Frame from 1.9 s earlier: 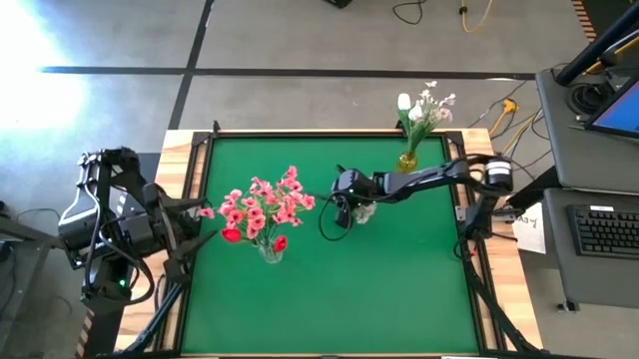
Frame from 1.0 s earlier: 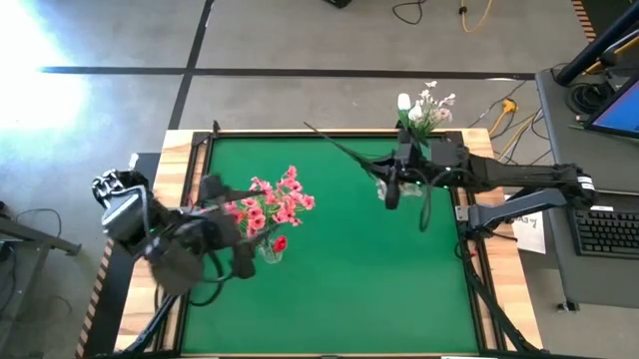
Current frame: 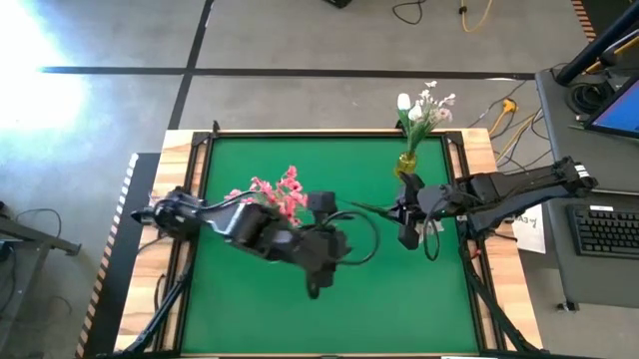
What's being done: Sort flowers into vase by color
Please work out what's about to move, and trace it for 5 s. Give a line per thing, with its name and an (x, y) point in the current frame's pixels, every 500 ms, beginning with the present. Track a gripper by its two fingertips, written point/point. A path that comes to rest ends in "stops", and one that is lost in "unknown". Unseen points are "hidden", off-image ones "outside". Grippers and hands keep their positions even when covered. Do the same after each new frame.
white blossom sprig: (393, 217) (396, 225) (398, 232) (398, 236) (397, 237) (397, 238) (396, 239) (396, 240) (400, 246) (406, 261) (406, 265)
robot's left gripper: (350, 220)/(349, 247) (360, 213)/(360, 238) (357, 216)/(356, 238) (354, 222)/(353, 232) (353, 226)/(353, 227) (353, 222)/(353, 231) (353, 217)/(353, 219) (352, 219)/(352, 220) (347, 228)/(347, 228) (336, 237)/(336, 237) (339, 244)/(339, 244)
robot's right gripper: (383, 214)/(383, 213) (382, 217)/(382, 216) (380, 231)/(380, 230) (381, 234)/(381, 233) (382, 234)/(382, 234) (381, 235)/(381, 234) (380, 236)/(380, 235) (383, 235)/(381, 224) (414, 215)/(405, 197) (397, 219)/(391, 199) (371, 234)/(366, 215)

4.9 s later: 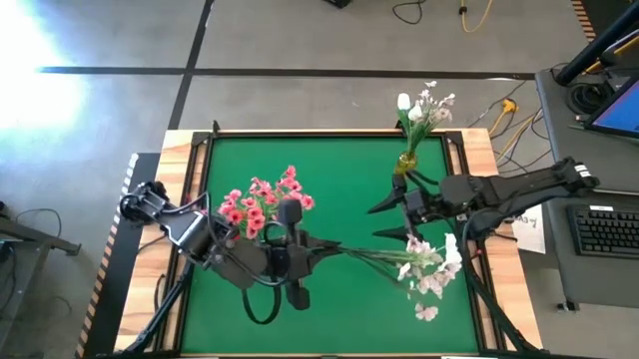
white blossom sprig: (409, 267) (390, 257) (375, 247) (375, 237) (376, 227) (377, 216) (380, 198) (393, 151) (422, 128) (437, 119) (439, 118)
robot's left gripper: (339, 244)/(339, 244) (317, 233)/(317, 233) (321, 236)/(321, 236) (323, 230)/(323, 230) (323, 229)/(323, 229) (322, 226)/(323, 232) (313, 219)/(317, 237) (299, 209)/(303, 228) (287, 208)/(291, 224) (279, 205)/(283, 220) (259, 200)/(261, 215)
robot's right gripper: (374, 233)/(369, 214) (361, 241)/(355, 222) (350, 239)/(346, 216) (333, 244)/(328, 217) (314, 237)/(312, 224) (314, 232)/(313, 227) (332, 206)/(331, 202) (365, 167)/(365, 166) (395, 147)/(396, 146) (418, 137)/(419, 136) (420, 131)/(421, 131)

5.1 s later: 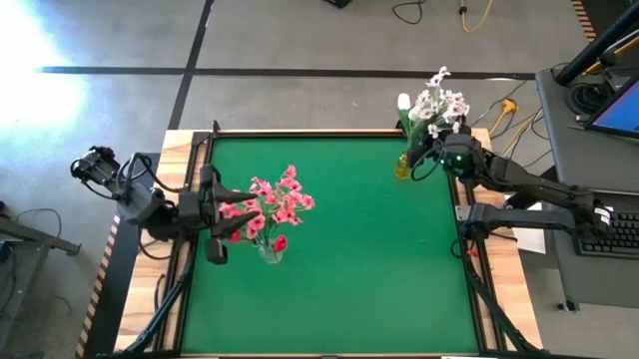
white blossom sprig: (439, 118) (435, 122) (434, 121) (432, 120) (428, 120) (431, 122) (426, 124) (417, 128) stops
robot's right gripper: (420, 131)/(420, 131) (419, 136)/(420, 135) (419, 138)/(419, 137) (416, 139)/(423, 137) (418, 136)/(425, 134) (423, 138)/(423, 138) (420, 143)/(421, 143) (414, 148)/(414, 148) (413, 150)/(413, 149) stops

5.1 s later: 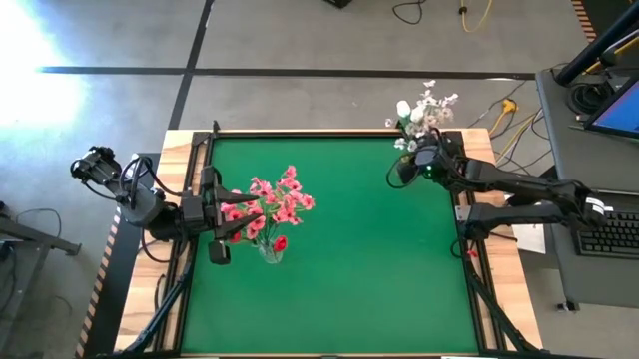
robot's left gripper: (259, 200)/(261, 215) (259, 200)/(261, 215) (251, 207)/(252, 221) (234, 218)/(233, 232) (204, 261)/(196, 275) (200, 298)/(191, 310) (220, 294)/(219, 298) (239, 272)/(239, 272) (247, 258)/(247, 258) (247, 244)/(247, 244) (247, 228)/(247, 228)
robot's right gripper: (412, 154)/(419, 151) (410, 159)/(421, 154) (413, 167)/(421, 161) (430, 166)/(436, 157) (438, 169)/(443, 160) (439, 176)/(441, 165) (436, 179)/(438, 168) (431, 182)/(433, 171) (430, 181)/(431, 169) (417, 201)/(414, 188) (408, 213)/(405, 200)

